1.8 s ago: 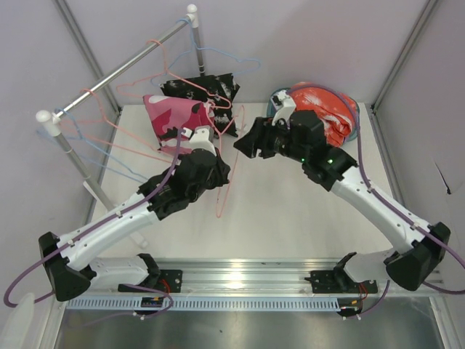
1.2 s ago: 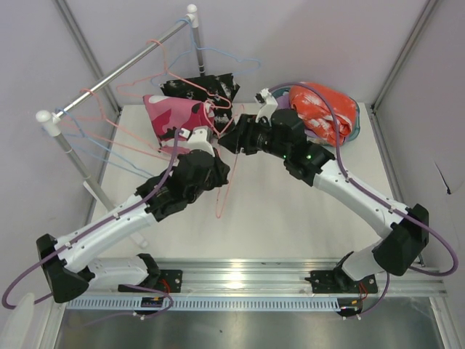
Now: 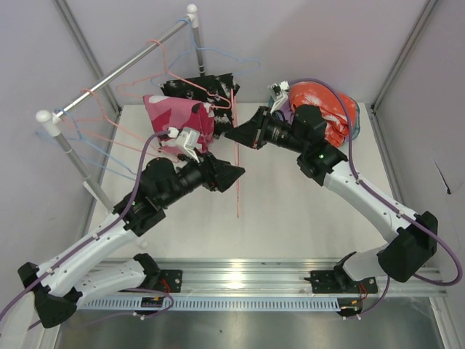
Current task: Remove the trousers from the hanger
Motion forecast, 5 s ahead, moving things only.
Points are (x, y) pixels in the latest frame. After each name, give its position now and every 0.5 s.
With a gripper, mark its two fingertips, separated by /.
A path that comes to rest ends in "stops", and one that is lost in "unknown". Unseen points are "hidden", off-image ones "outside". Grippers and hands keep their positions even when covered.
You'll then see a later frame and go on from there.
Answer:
pink wire hanger: (236, 151) (237, 149) (232, 140) (213, 133) (194, 126) (182, 120) (162, 114) (145, 109) (144, 114) (144, 115) (142, 121)
robot's left gripper: (230, 163)/(243, 168) (244, 162)/(248, 164) (242, 158)/(242, 158) (228, 144)/(228, 144) (217, 130)/(217, 130) (199, 120)/(199, 120) (175, 117)/(175, 117) (160, 110)/(160, 110) (156, 116)/(157, 115) (149, 122)/(158, 105) (167, 114)/(185, 107)
robot's right gripper: (227, 133)/(227, 133) (226, 134)/(226, 134) (239, 130)/(246, 129) (291, 129)/(306, 128) (296, 133)/(312, 135) (298, 133)/(313, 136) (295, 134)/(310, 137) (291, 134)/(305, 137) (289, 135)/(304, 138) (284, 137)/(300, 139) (244, 129)/(258, 116)

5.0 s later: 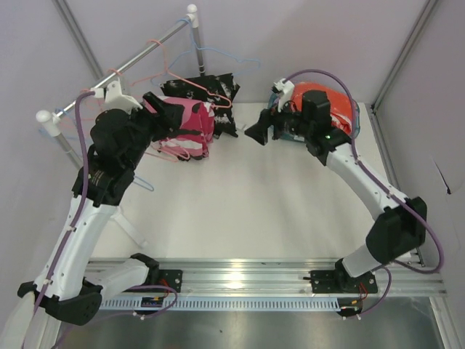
pink wire hanger: (142, 121) (137, 122) (138, 117) (139, 114) (141, 110) (140, 108) (137, 112) (138, 117) (140, 119) (138, 120) (134, 117)
pink wire hanger: (171, 84) (171, 84) (171, 84) (172, 85) (171, 85) (165, 83) (166, 77) (172, 70) (192, 78) (219, 98) (236, 111)
pink camouflage trousers: (181, 125) (181, 125) (181, 125) (177, 123) (176, 123) (172, 122) (173, 120) (181, 117) (197, 125) (222, 142) (233, 155)
robot's left gripper: (164, 114)/(182, 106) (171, 122)/(192, 122) (171, 133)/(193, 137) (166, 139)/(189, 145) (163, 139)/(187, 145) (134, 135)/(161, 131) (116, 141)/(141, 130) (121, 137)/(146, 127) (129, 130)/(155, 122) (164, 119)/(186, 110) (229, 118)/(245, 111)
robot's right gripper: (247, 131)/(261, 119) (222, 99)/(230, 83) (207, 104)/(213, 93) (193, 102)/(197, 97) (194, 100)/(194, 100) (185, 96)/(185, 96) (184, 88)/(184, 88) (194, 82)/(194, 82) (210, 92)/(210, 92) (240, 116)/(240, 115) (257, 129)/(257, 129)

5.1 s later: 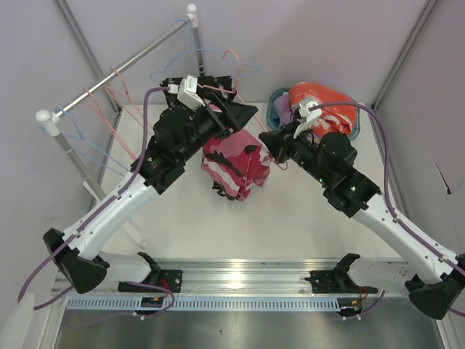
pink wire hanger: (240, 114) (254, 120) (257, 125) (261, 127) (260, 118) (262, 120) (262, 121) (263, 124) (256, 137) (246, 143) (236, 154)
pink camouflage trousers: (235, 158) (246, 163) (252, 168) (260, 168) (252, 163) (260, 164) (257, 164) (257, 162) (265, 160) (266, 144) (286, 112)
robot's left gripper: (242, 116)/(256, 108) (267, 115)/(274, 108) (277, 106)/(277, 106) (278, 117)/(278, 117) (279, 106)/(279, 106) (281, 109)/(281, 109) (285, 110)/(285, 110) (284, 113)/(284, 113) (270, 125)/(270, 125) (259, 138)/(259, 138) (248, 147)/(248, 147)
robot's right gripper: (262, 133)/(262, 132) (269, 144)/(269, 144) (272, 137)/(283, 132) (316, 132)/(349, 118) (293, 178)/(316, 157) (279, 174)/(298, 154) (272, 169)/(290, 149) (277, 156)/(277, 156) (280, 139)/(281, 138) (286, 105)/(287, 105) (295, 68)/(296, 68)

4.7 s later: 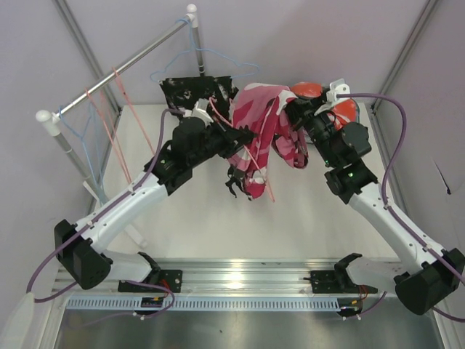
pink wire hanger: (240, 146) (233, 162) (228, 168) (228, 166) (228, 157) (231, 153) (227, 152) (224, 154) (222, 160) stops
pink camouflage trousers: (266, 135) (304, 91) (336, 57) (371, 50) (351, 59) (367, 52) (347, 68) (334, 79) (331, 82) (330, 87) (328, 90)
robot's left gripper: (254, 137)/(254, 137) (243, 158)/(243, 158) (239, 161)/(239, 161) (241, 161)/(241, 161) (240, 151)/(240, 151) (244, 148)/(244, 148) (244, 149)/(244, 149) (233, 150)/(233, 150) (235, 156)/(235, 156) stops
robot's right gripper: (287, 92)/(288, 92) (320, 44)/(321, 44) outside outside (378, 15)/(379, 14) outside (368, 20)/(369, 20) (303, 60)/(304, 60) (338, 53)/(339, 53) (311, 88)/(321, 78) (317, 59)/(341, 45)

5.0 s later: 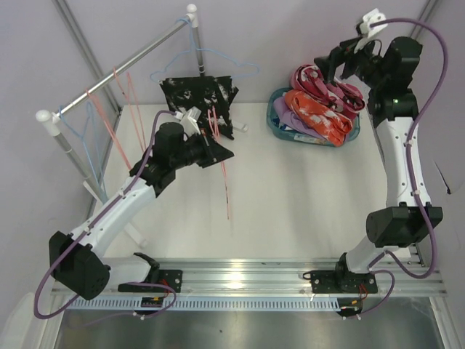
pink wire hanger: (219, 159) (216, 155) (209, 151) (200, 140) (189, 123) (182, 112) (178, 107) (177, 106) (175, 106) (176, 103) (178, 100)
pink camouflage trousers: (328, 90) (326, 91) (317, 93) (318, 93) (323, 96) stops
robot's left gripper: (232, 154)/(232, 154) (229, 152)/(229, 152) (222, 146)/(222, 146) (210, 130)/(210, 130) (200, 109)/(200, 109) (190, 99)/(190, 99) (188, 99)/(188, 99) (189, 98)/(189, 98) (186, 100)/(186, 100) (179, 108)/(187, 92) (155, 111)/(166, 90)
robot's right gripper: (317, 59)/(341, 45) (333, 59)/(352, 64) (313, 97)/(330, 100) (311, 100)/(330, 101) (320, 57)/(346, 53) (237, 114)/(254, 97) (210, 136)/(220, 123) (207, 131)/(210, 128) (205, 129)/(205, 129) (203, 123)/(203, 123) (201, 118)/(201, 118)

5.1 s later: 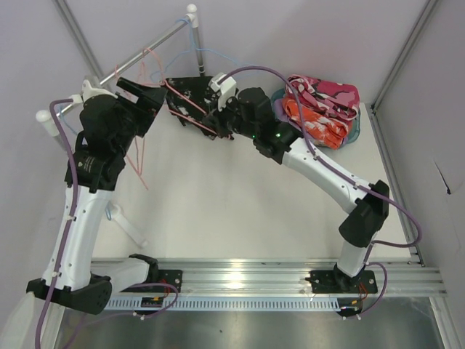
pink wire hanger: (132, 121) (136, 116) (141, 120) (143, 107) (141, 115) (140, 117) (137, 120) (138, 119) (140, 118) (140, 116) (141, 115)
pink wire hanger: (178, 99) (190, 91) (202, 92) (184, 87) (165, 89) (148, 99) (145, 112) (146, 110) (143, 113) (145, 111) (148, 108)
robot's left gripper: (153, 111)/(164, 90) (143, 105)/(158, 85) (127, 100)/(145, 81) (113, 107)/(135, 91) (106, 120)/(130, 106) (94, 129)/(120, 112) (96, 131)/(122, 114) (113, 125)/(141, 114) (135, 122)/(162, 118) (146, 122)/(172, 119) (153, 123)/(179, 120)
robot's right gripper: (204, 120)/(205, 120) (221, 116)/(222, 116) (232, 117)/(232, 117) (210, 114)/(210, 114) (192, 107)/(192, 106) (178, 118)/(178, 118) (175, 129)/(179, 124) (190, 105)/(205, 91) (227, 74)/(243, 62) (232, 78)/(244, 63) (237, 68)/(250, 50)

